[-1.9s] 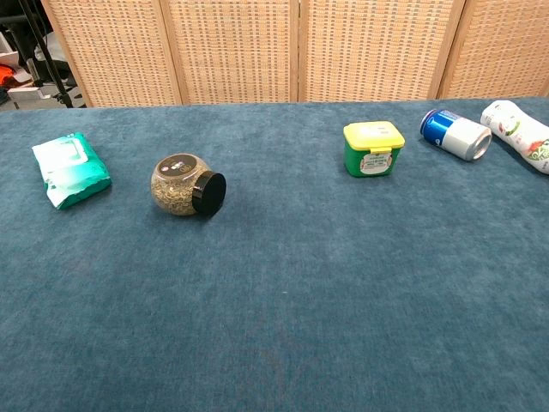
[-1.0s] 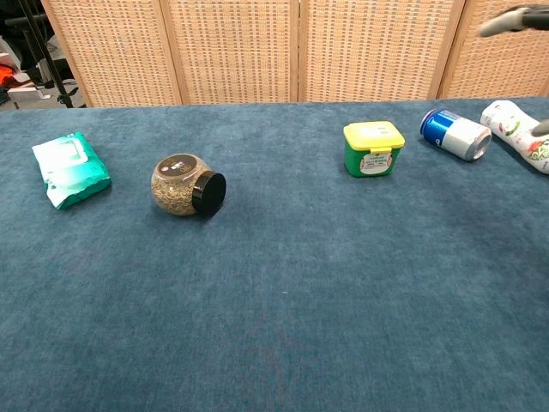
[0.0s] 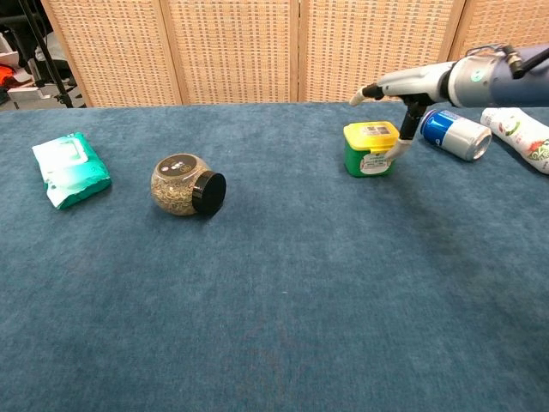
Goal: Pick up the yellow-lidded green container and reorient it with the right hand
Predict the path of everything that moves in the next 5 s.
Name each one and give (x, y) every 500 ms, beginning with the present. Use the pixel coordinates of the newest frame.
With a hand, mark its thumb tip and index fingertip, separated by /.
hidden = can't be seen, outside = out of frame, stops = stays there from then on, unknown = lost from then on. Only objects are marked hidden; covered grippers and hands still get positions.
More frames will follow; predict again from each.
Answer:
green container with yellow lid: (373, 149) (373, 149) (367, 145) (454, 148) (516, 175) (524, 220) (511, 235) (509, 238) (509, 238) (514, 243) (476, 212)
right robot hand: (386, 158)/(351, 104) (371, 162)/(351, 124) (361, 159)/(348, 121) (450, 169)/(429, 121) (513, 200)/(493, 145) (517, 244)/(505, 182) (533, 239)/(485, 148) (510, 251)/(451, 159) (497, 264)/(452, 202) (496, 270)/(469, 227) (466, 229)/(445, 185)

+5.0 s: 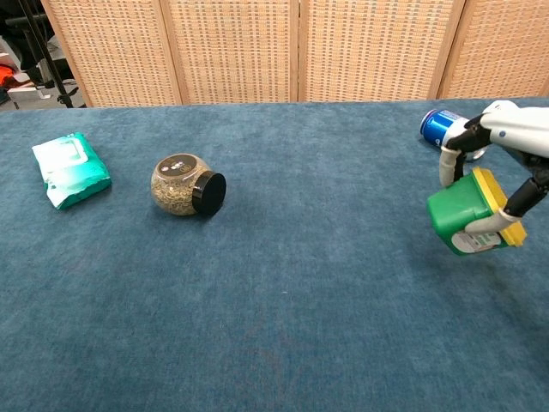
green container with yellow lid: (476, 212) (492, 213) (506, 228) (512, 235) (509, 232) (509, 233) (507, 229) (495, 220) (478, 192) (482, 194) (481, 219)
right robot hand: (466, 229)/(445, 185) (492, 225)/(471, 185) (525, 232)/(474, 156) (537, 240)/(466, 147) (515, 250)/(448, 170) (500, 256)/(452, 199) (495, 254)/(467, 215) (482, 243)/(455, 203) (465, 204)/(445, 164) (472, 200)/(456, 164) (472, 222)/(456, 174)

